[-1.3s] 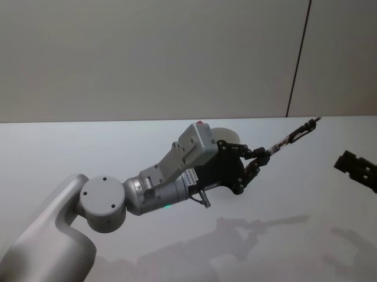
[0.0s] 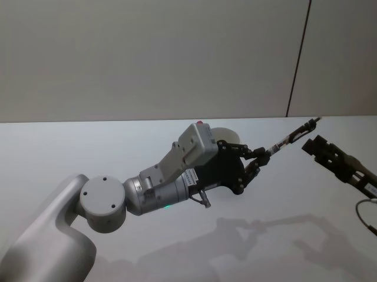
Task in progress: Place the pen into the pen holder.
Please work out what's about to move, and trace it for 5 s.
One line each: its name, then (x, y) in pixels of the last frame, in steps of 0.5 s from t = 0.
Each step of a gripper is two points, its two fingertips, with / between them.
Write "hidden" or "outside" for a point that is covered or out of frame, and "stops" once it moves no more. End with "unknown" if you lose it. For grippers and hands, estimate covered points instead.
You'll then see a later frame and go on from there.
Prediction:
black pen: (285, 143) (285, 143) (285, 143) (285, 142) (285, 142) (285, 142) (286, 139) (286, 137) (286, 131) (285, 120) (285, 108)
robot's left gripper: (261, 155)/(264, 161) (261, 155)/(264, 161) (261, 155)/(264, 161) (261, 155)/(264, 161) (261, 155)/(264, 161) (262, 155)/(265, 160) (261, 154)/(266, 163) (258, 145)/(272, 171) (254, 139)/(275, 177) stops
robot's right gripper: (305, 146)/(314, 140) (295, 141)/(306, 136) (291, 138)/(302, 134) (292, 135)/(301, 132) (296, 132)/(300, 130) (303, 129)/(304, 128) (304, 126)/(305, 126) (302, 125)/(303, 124) (313, 116)/(314, 115) (326, 102)/(328, 101) (313, 91)/(315, 89)

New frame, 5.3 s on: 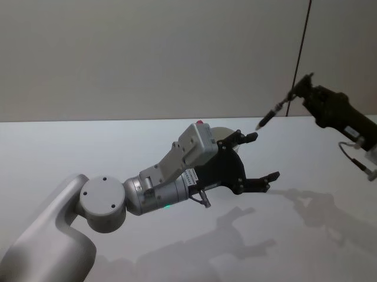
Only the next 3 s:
black pen: (285, 102) (268, 100) (253, 99) (243, 103) (236, 110) hidden hidden
robot's right gripper: (295, 88)/(297, 86) (273, 85)/(276, 82) (259, 86)/(262, 83) (247, 91)/(250, 88) (240, 97)/(243, 94) (232, 102)/(243, 93) (235, 100)/(254, 84)

